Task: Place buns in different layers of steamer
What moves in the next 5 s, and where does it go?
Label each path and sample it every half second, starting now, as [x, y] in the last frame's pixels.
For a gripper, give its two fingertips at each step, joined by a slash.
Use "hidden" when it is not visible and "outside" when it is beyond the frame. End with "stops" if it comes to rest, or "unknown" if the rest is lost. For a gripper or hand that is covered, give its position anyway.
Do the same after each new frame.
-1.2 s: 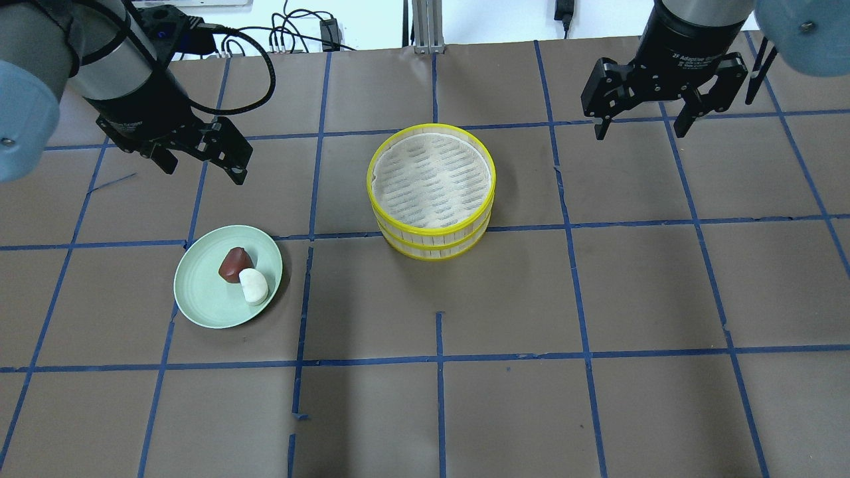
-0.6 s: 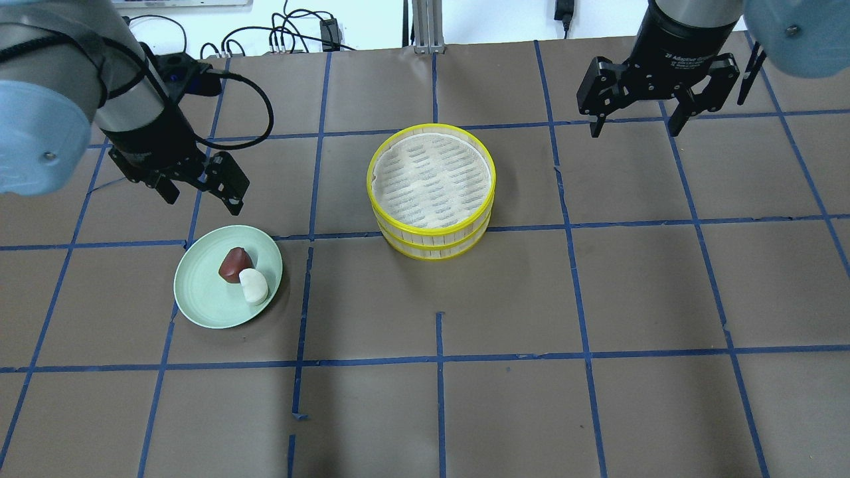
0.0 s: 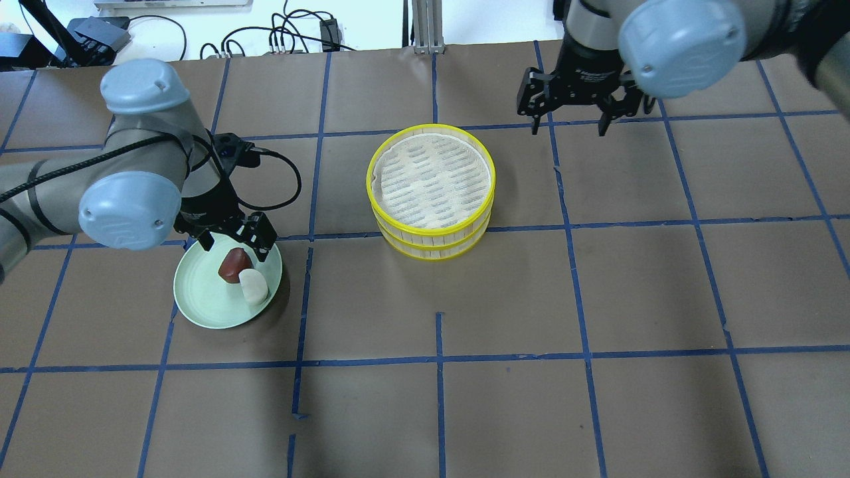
white bun: [254, 284] [252, 281] [250, 277] [248, 274] [232, 235] [243, 215] [284, 210] [340, 206] [396, 203] [412, 202] hidden
yellow-rimmed steamer layer: [432, 183] [432, 183] [432, 183] [432, 183] [432, 181] [452, 172] [489, 165] [532, 159] [574, 153] [537, 141] [476, 149]
robot's left gripper: [219, 255]/[267, 264] [230, 274]/[275, 283] [238, 279]/[272, 285] [248, 268]/[251, 268] [228, 223]/[230, 223] [241, 204]/[244, 204] [323, 195]/[325, 194] [409, 188]/[412, 187] [384, 178]/[425, 172] [272, 175]/[316, 187] [204, 237]/[245, 251]
robot's right gripper: [521, 133]/[580, 135] [496, 154]/[548, 156] [476, 156]/[526, 160] [472, 172]/[508, 175] [491, 180]/[496, 181] [515, 172]/[520, 172] [612, 144]/[617, 145] [653, 145]/[658, 145] [651, 147]/[656, 147] [605, 142]/[610, 143] [522, 155]/[527, 156]

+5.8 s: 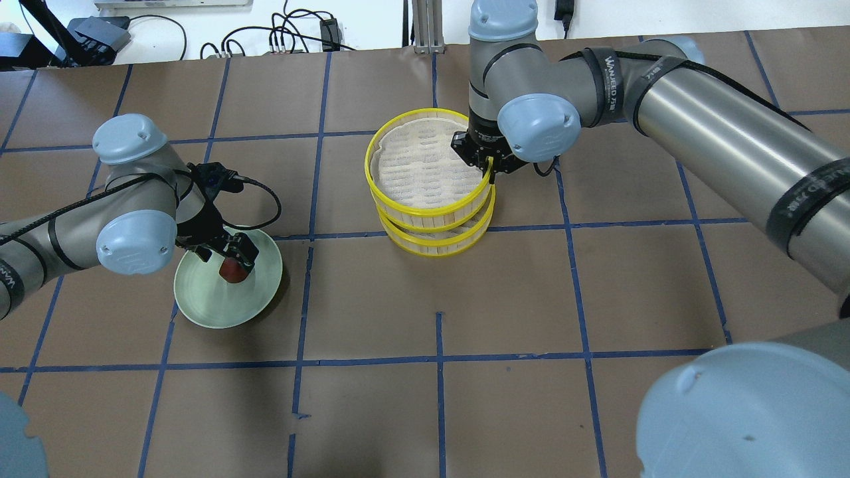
reddish-brown bun: [235, 264] [236, 263] [264, 231] [296, 196] [330, 164] [380, 153] [416, 146] [422, 163] [401, 162] stops
robot's left gripper: [212, 260]/[251, 269] [228, 261]/[249, 266] [253, 217]/[258, 218] [294, 175]/[300, 175] [324, 163]/[328, 163] [374, 149]/[378, 148] [401, 149]/[429, 136] [372, 131]/[421, 117] [338, 129]/[386, 122] [223, 157]/[278, 159] [184, 171]/[245, 176]
robot's right gripper: [487, 178]/[491, 179] [491, 183]/[495, 184] [492, 187]/[496, 188] [493, 188]/[498, 189] [484, 188]/[513, 193] [531, 145]/[588, 152] [591, 97]/[663, 101] [598, 111]/[671, 110] [601, 116]/[674, 114] stops

